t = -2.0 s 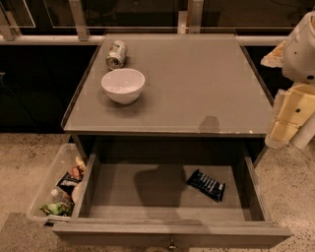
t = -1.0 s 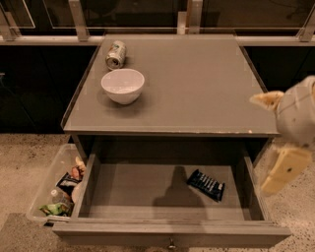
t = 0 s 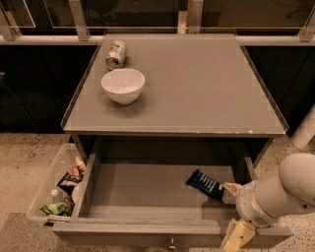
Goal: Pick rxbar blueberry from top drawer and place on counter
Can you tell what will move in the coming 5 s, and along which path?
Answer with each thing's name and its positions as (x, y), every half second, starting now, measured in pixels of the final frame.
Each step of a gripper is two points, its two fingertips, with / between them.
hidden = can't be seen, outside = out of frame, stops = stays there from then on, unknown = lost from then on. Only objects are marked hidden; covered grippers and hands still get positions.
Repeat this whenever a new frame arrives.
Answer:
robot gripper with yellow fingers: (224, 250)/(224, 185) (222, 249)/(220, 181) (216, 238)/(215, 172) (209, 224)/(209, 160) (205, 228)/(214, 164) (204, 229)/(214, 165) (202, 218)/(215, 159) (197, 203)/(214, 146) (196, 203)/(211, 150) (197, 209)/(209, 158) (196, 211)/(208, 160)

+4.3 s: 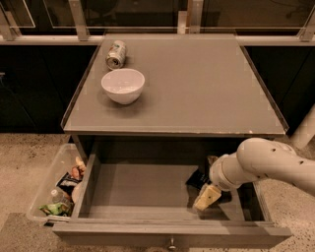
dark blue snack bar: (206, 185) (206, 185) (206, 185) (206, 185) (206, 185) (206, 185) (207, 186) (208, 188) (209, 189) (208, 172) (207, 151)
robot gripper with yellow fingers: (197, 208)/(209, 157) (197, 210)/(208, 160) (196, 213)/(208, 162) (195, 214)/(208, 163) (195, 214)/(208, 163) (195, 214)/(208, 163) (195, 207)/(205, 167) (195, 198)/(200, 173) (196, 195)/(199, 175) (192, 178)/(198, 156) (190, 157)/(194, 133)

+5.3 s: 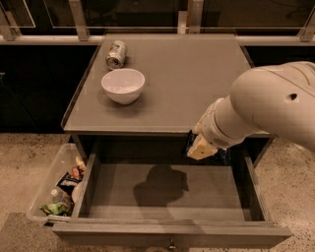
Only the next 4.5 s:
dark blue snack bar: (207, 149) (199, 114) (195, 89) (194, 79) (195, 92) (198, 94) (198, 97) stops
robot gripper with yellow fingers: (190, 156)/(193, 130) (183, 124)/(184, 98) (180, 101)/(179, 76) (181, 91)/(178, 68) (184, 101)/(182, 79) (186, 104)/(184, 82) (186, 107)/(185, 85) (186, 107)/(185, 85) (186, 106)/(186, 82) (186, 104)/(187, 79)

